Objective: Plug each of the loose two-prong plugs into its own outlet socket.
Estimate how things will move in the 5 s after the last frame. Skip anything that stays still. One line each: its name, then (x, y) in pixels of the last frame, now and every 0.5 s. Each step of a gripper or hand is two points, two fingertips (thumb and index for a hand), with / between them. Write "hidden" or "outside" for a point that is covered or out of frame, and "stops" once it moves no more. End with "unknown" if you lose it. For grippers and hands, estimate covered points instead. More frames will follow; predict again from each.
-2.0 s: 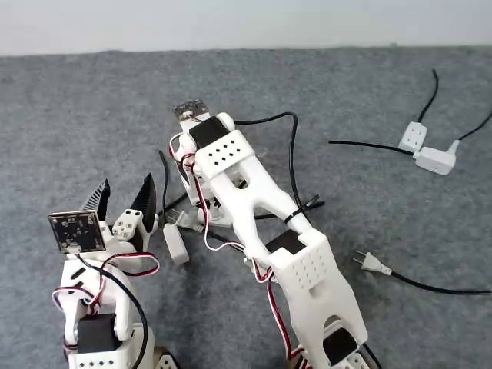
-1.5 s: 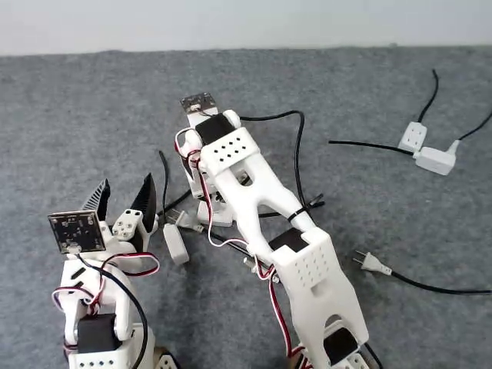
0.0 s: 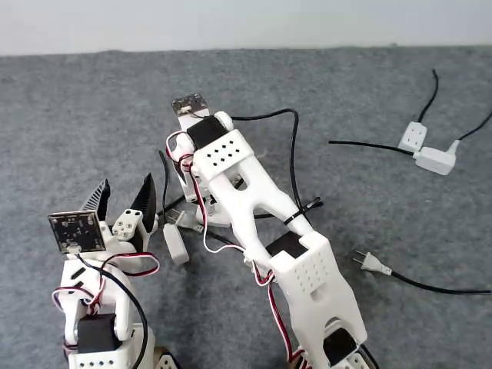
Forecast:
right gripper: (212, 202)/(239, 194) (213, 204)/(239, 196) (215, 205)/(240, 197) (217, 206)/(242, 198) (219, 207)/(244, 200) (219, 212)/(243, 204) (217, 206)/(242, 199) (218, 201)/(243, 194) (208, 200)/(232, 193) (208, 206)/(232, 199) (209, 210)/(231, 203)

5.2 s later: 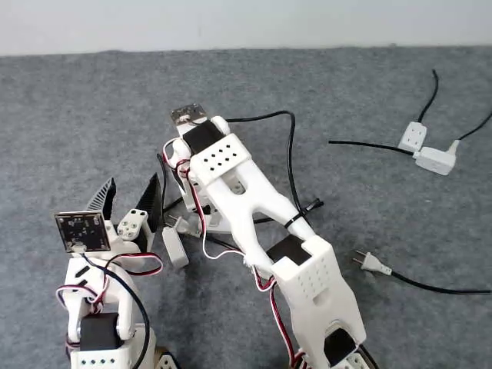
white socket with inserted plug and black cords: (222, 218) (222, 218) (222, 219) (222, 219) (222, 220) (222, 221) (222, 221) (222, 221) (228, 222) (241, 221) (282, 227)
right gripper: (210, 211)/(230, 204) (211, 212)/(226, 207) (213, 214)/(225, 209) (215, 214)/(224, 211) (216, 214)/(224, 211) (216, 214)/(224, 211) (216, 214)/(224, 211) (216, 214)/(224, 211) (222, 216)/(230, 211) (235, 215)/(242, 208) (284, 208)/(292, 198)

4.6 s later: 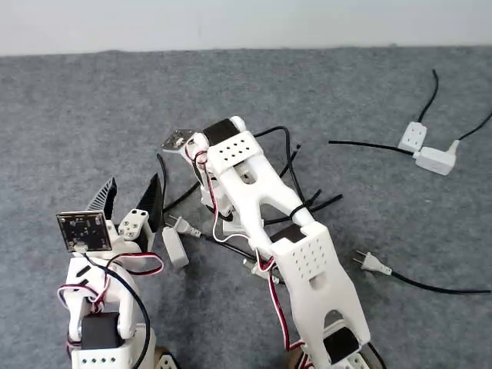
white socket with inserted plug and black cords: (244, 221) (292, 228) (290, 241) (289, 260) (307, 266) hidden hidden hidden hidden (486, 194) (487, 176)
left gripper: (115, 178)/(158, 173) (115, 178)/(158, 173) (115, 177)/(158, 173) (129, 176)/(172, 175) (141, 171)/(185, 173) (142, 168)/(185, 169) (135, 165)/(179, 164) (131, 163)/(175, 162) (131, 163)/(175, 162) (131, 163)/(175, 162) (131, 163)/(167, 161)
right gripper: (238, 215)/(244, 208) (296, 206)/(304, 195) (310, 200)/(324, 180) (294, 202)/(313, 178) (234, 186)/(261, 172) (208, 166)/(240, 157) (199, 153)/(233, 146) stops
human hand: outside outside outside outside outside outside (306, 277)/(300, 237) (288, 287)/(293, 248) (346, 270)/(352, 237) (463, 230)/(457, 205) (482, 286)/(490, 261)

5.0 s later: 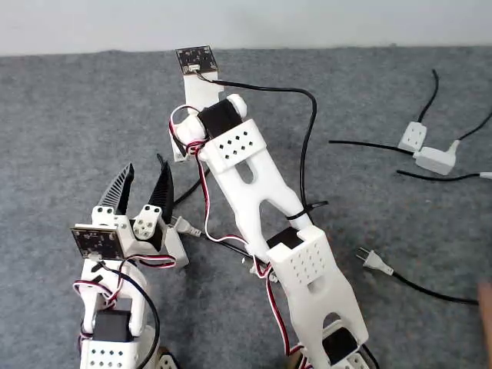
white outlet socket with black cord: (416, 129) (416, 129) (416, 129) (427, 114) (204, 254) stops
white two-prong plug with black cord: (406, 281) (406, 281) (406, 281) (406, 281) (406, 281) (341, 266) (275, 251) stops
left gripper: (131, 163)/(167, 161) (131, 163)/(166, 161) (133, 166)/(167, 163) (130, 166)/(164, 163) (130, 165)/(165, 163) (130, 165)/(165, 163) (130, 165)/(165, 163) (133, 164)/(169, 163) (143, 162)/(182, 165) (125, 174)/(168, 179) (120, 185)/(159, 188)
right gripper: (198, 150)/(231, 143) (198, 153)/(231, 146) (197, 150)/(231, 143) (194, 154)/(228, 147) (194, 154)/(228, 147) (194, 155)/(228, 148) (194, 156)/(228, 149) (194, 154)/(228, 147) (194, 144)/(230, 135) (210, 149)/(248, 138) (282, 181)/(315, 172)
human hand: (482, 286)/(490, 261) outside (387, 163)/(393, 138) (405, 148)/(408, 127) (386, 288)/(390, 255) (394, 287)/(397, 260) (401, 287)/(404, 265) outside outside outside outside

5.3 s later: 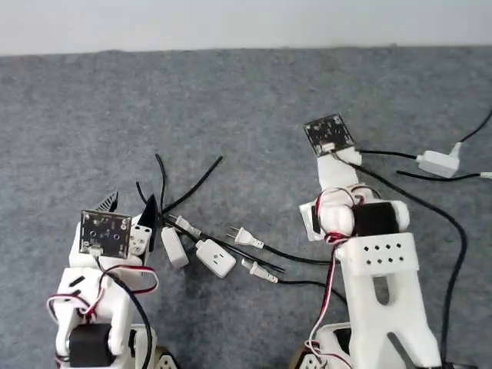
left gripper: (118, 191)/(153, 194) (103, 195)/(138, 188) (22, 203)/(53, 182) (130, 204)/(164, 210) (72, 201)/(108, 191) (92, 200)/(129, 197) (100, 200)/(133, 195) (156, 199)/(186, 211) (158, 198)/(186, 212) (155, 198)/(183, 211) (152, 198)/(181, 210)
right gripper: (325, 200)/(356, 193) (327, 213)/(356, 206) (327, 213)/(356, 206) (327, 213)/(357, 206) (327, 213)/(357, 206) (327, 213)/(357, 206) (327, 214)/(356, 207) (298, 227)/(325, 215) (248, 251)/(266, 231) (239, 258)/(252, 237) (247, 256)/(259, 235)

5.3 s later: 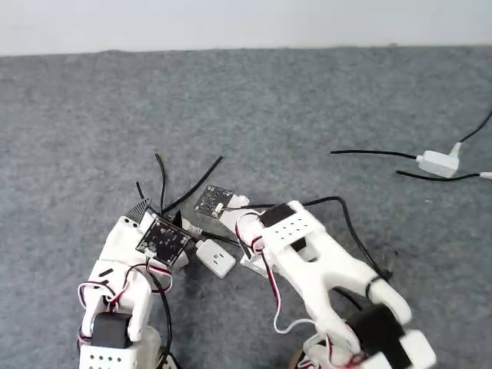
white two-prong plug with black cord: (214, 236) (214, 236) (214, 236) (214, 236) (214, 233) (219, 223) (224, 214) stops
left gripper: (151, 198)/(180, 210) (151, 198)/(180, 210) (151, 198)/(180, 210) (151, 198)/(180, 209) (151, 198)/(180, 209) (151, 198)/(180, 209) (151, 198)/(180, 209) (161, 204)/(189, 220) (177, 215)/(206, 240) (178, 220)/(210, 251) (178, 222)/(213, 257)
right gripper: (251, 254)/(264, 234) (262, 252)/(275, 232) (252, 270)/(267, 249) (260, 262)/(273, 244) (263, 256)/(273, 241) (262, 253)/(270, 243) (266, 249)/(273, 240) (261, 251)/(271, 237) (243, 261)/(252, 246) (231, 267)/(239, 250) (224, 270)/(231, 253)

